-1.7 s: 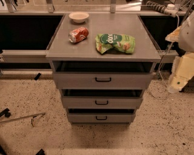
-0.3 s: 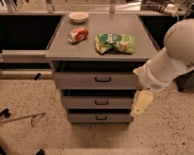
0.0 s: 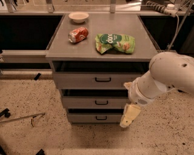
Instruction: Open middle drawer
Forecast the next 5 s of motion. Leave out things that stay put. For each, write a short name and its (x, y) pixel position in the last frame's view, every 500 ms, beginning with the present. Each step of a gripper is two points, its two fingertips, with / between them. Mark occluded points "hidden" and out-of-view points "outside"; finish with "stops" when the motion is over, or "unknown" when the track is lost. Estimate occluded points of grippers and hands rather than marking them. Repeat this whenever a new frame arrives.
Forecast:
robot gripper: (124, 84)/(122, 126) (122, 86)/(120, 126) (115, 89)/(112, 126) (109, 93)/(105, 126) (108, 95)/(104, 127) (111, 94)/(106, 124) (114, 93)/(108, 121) (115, 94)/(109, 120) (114, 95)/(108, 121) (112, 95)/(107, 121) (110, 95)/(105, 121)

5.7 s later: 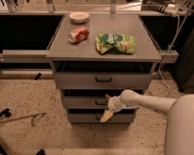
robot gripper: (106, 95)/(102, 121) (106, 93)/(103, 120) (107, 92)/(103, 119) (108, 93)/(104, 119) (109, 93)/(104, 119) (109, 97)/(106, 124) (109, 102)/(107, 129) (108, 102)/(107, 129) (105, 95)/(104, 122) (105, 95)/(104, 119) (105, 95)/(104, 120)

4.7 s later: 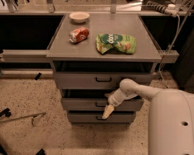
grey drawer with black handle: (102, 100) (102, 101) (102, 102) (102, 103) (102, 103) (102, 106) (102, 108) (102, 108) (103, 110) (103, 112) (103, 113)
robot gripper: (105, 95)/(104, 118) (105, 96)/(104, 121) (105, 99)/(104, 123) (104, 99)/(104, 125) (104, 100)/(104, 125) (103, 106)/(105, 132) (103, 108)/(105, 134) (103, 111)/(105, 139) (103, 114)/(105, 142) (103, 117)/(105, 145) (103, 120)/(106, 148)

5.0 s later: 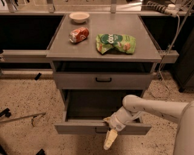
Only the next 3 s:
grey drawer with black handle: (103, 113) (103, 115) (103, 116) (103, 117) (103, 118) (103, 123) (104, 127)
robot gripper: (103, 120)/(106, 148) (103, 122)/(105, 152) (102, 125)/(105, 154) (103, 126)/(106, 154) (103, 130)/(108, 154) (106, 139)/(114, 154) (108, 145)/(117, 154)

